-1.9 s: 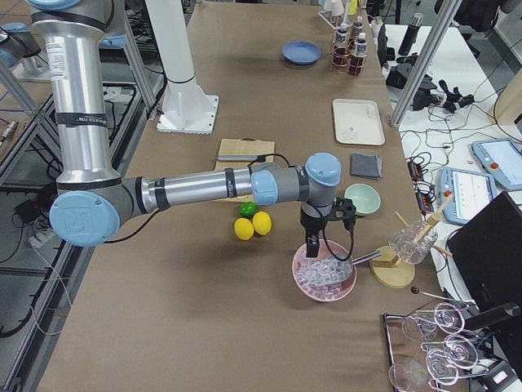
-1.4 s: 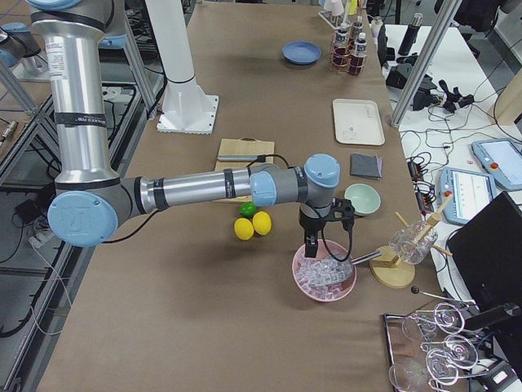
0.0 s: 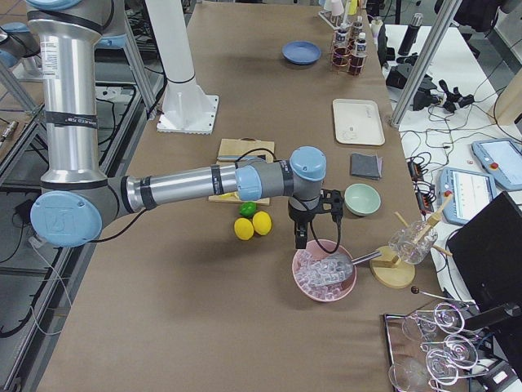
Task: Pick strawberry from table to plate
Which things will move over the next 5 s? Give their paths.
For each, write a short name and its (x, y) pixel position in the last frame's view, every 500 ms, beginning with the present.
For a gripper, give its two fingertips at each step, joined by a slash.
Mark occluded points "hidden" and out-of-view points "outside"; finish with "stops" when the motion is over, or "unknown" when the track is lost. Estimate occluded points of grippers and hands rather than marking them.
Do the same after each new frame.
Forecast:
robot's left gripper: outside/(294, 5) outside/(292, 5) outside/(293, 5) (297, 10)/(296, 15) (300, 28)/(298, 34) (300, 37)/(299, 43) (301, 39)/(300, 45) (299, 42)/(298, 46) (299, 44)/(299, 45) (301, 42)/(301, 42) (303, 49)/(303, 49)
robot's right gripper: (299, 221)/(300, 247) (296, 222)/(297, 247) (295, 224)/(296, 249) (293, 226)/(293, 251) (293, 223)/(293, 248) (293, 221)/(294, 246) (293, 221)/(293, 246) (293, 220)/(293, 245) (296, 216)/(297, 241) (310, 188)/(310, 211) (312, 169)/(312, 188)

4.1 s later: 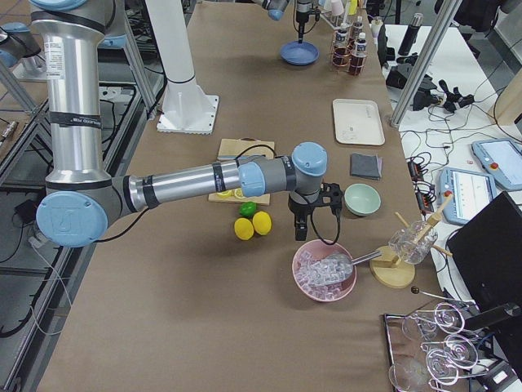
blue plate: (299, 53) (304, 57) (307, 61) (297, 80) (289, 96) (286, 101) (283, 106) stops
red strawberry: hidden hidden (321, 181) (321, 181) (320, 178) (320, 162) (320, 146) (307, 125) (287, 110) (280, 109) (280, 109)
robot's left gripper: (299, 44)/(299, 45) (302, 41)/(302, 42) (302, 52)/(302, 52) (293, 71)/(293, 71) (282, 83)/(282, 84) (277, 88)/(278, 88) (277, 84)/(279, 89) (292, 67)/(294, 74) (301, 59)/(302, 67) stops
robot's right gripper: (297, 214)/(298, 239) (310, 184)/(311, 206) (312, 168)/(313, 187) (316, 169)/(318, 186) (317, 175)/(319, 187) (320, 177)/(321, 184) (323, 157)/(324, 162) (308, 118)/(308, 124) (284, 109)/(284, 113) (279, 109)/(279, 114) (290, 100)/(288, 114)

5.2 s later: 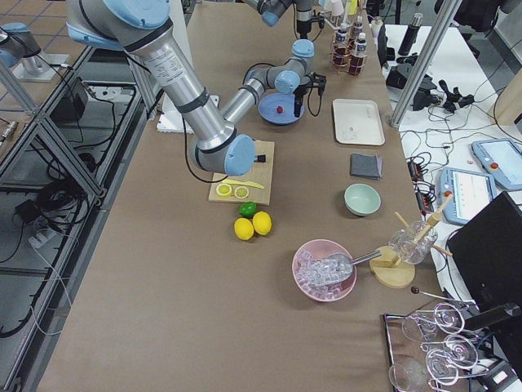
robot's left gripper: (302, 51)/(303, 59) (307, 30)/(306, 38) (304, 14)/(302, 21) (303, 11)/(301, 17) (304, 4)/(301, 10) outside/(293, 3) outside outside stops
robot's right gripper: (299, 103)/(297, 117) (327, 151)/(330, 170) (332, 222)/(339, 247) (323, 256)/(329, 284) (322, 259)/(328, 288) (325, 262)/(331, 292) (320, 268)/(326, 300) (317, 264)/(324, 295) (307, 269)/(312, 300) (305, 271)/(309, 302) (304, 266)/(308, 297)

